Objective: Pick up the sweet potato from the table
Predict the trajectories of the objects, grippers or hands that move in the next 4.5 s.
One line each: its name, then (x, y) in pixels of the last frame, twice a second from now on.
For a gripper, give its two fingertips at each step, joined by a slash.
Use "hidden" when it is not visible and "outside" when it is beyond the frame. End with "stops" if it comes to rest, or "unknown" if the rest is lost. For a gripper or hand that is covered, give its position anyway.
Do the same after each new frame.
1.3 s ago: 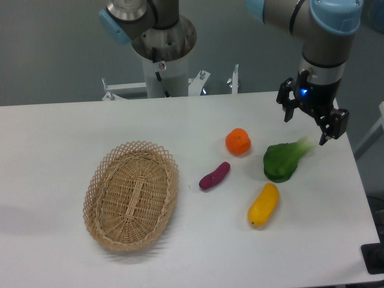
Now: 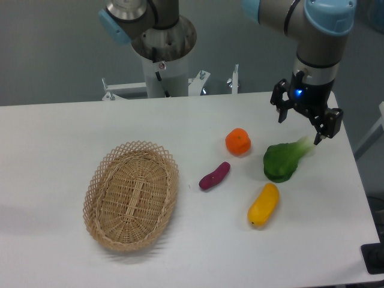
purple sweet potato: (215, 176) (215, 176) (215, 176) (215, 176) (215, 176) (215, 176) (215, 176) (215, 178) (230, 182) (265, 170)
gripper: (316, 139)/(283, 120) (282, 162)/(249, 145) (252, 175)/(224, 157) (240, 179)/(215, 161) (235, 184)/(211, 166) (228, 181)/(206, 162) (225, 183)/(203, 164) (220, 182)/(214, 176) (233, 186)/(227, 181) (269, 173)/(261, 168)

